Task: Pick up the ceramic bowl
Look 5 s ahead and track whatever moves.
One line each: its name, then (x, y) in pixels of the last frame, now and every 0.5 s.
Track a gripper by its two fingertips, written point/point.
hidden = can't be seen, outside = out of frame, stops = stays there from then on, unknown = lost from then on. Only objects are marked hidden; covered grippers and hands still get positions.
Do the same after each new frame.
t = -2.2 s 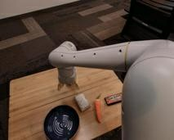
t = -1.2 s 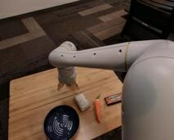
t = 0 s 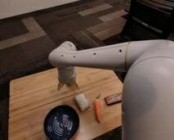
robot's right gripper: (60, 92)/(77, 90) (60, 92)/(77, 90) (60, 92)/(77, 90) (54, 92)/(71, 90) (37, 98)/(55, 96) (38, 98)/(56, 96) (38, 98)/(56, 96) (38, 98)/(56, 96) (38, 98)/(56, 96) (38, 101)/(56, 98) (37, 103)/(55, 100)

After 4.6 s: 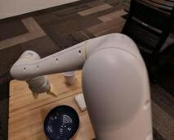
robot's right gripper: (37, 104)/(54, 100) (37, 104)/(55, 100) (38, 102)/(55, 99) (38, 102)/(55, 99) (38, 102)/(55, 99) (40, 102)/(57, 99) (40, 102)/(57, 99) (40, 102)/(57, 99) (46, 101)/(51, 100) (42, 102)/(56, 100) (38, 102)/(59, 99)

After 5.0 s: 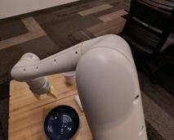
robot's right gripper: (38, 102)/(59, 99) (43, 99)/(63, 97) (42, 100)/(62, 97) (42, 100)/(62, 97) (44, 93)/(64, 92) (45, 89)/(64, 88) (45, 89)/(64, 89) (45, 89)/(64, 89) (47, 90)/(66, 83) (46, 93)/(62, 80) (50, 100)/(60, 81)

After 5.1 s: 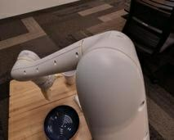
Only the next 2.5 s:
robot's right gripper: (52, 101)/(60, 82) (54, 103)/(60, 82) (51, 107)/(55, 87) (49, 113)/(50, 93) (53, 117)/(51, 97) (55, 119)/(51, 100)

